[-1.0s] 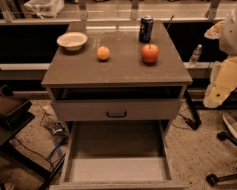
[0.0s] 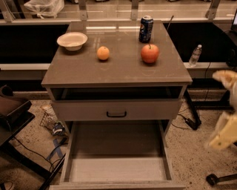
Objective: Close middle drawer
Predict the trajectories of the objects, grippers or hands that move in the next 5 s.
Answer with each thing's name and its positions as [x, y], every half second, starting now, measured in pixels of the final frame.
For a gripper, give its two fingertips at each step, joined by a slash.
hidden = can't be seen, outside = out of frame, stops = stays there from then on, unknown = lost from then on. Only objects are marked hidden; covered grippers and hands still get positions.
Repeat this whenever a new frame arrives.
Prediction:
robot gripper: [214, 76]/[207, 146] [217, 92]/[206, 160] [221, 109]/[204, 174] [207, 135]/[194, 182] [194, 162]/[183, 189] [184, 181]/[183, 189] outside outside outside outside [166, 189]/[166, 189]

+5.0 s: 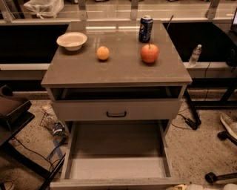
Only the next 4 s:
gray drawer with black handle: [117, 154] [117, 149] [117, 139] [117, 139] [117, 136] [117, 133] [117, 130] [116, 127] [116, 124]
robot gripper: [166, 189]/[166, 189] [159, 180]/[159, 182] [153, 170]/[153, 173] [151, 166]/[151, 169] [151, 160]/[151, 163] [151, 153]/[152, 156] [152, 147]/[152, 150] [152, 141]/[153, 144] [153, 135]/[153, 138]

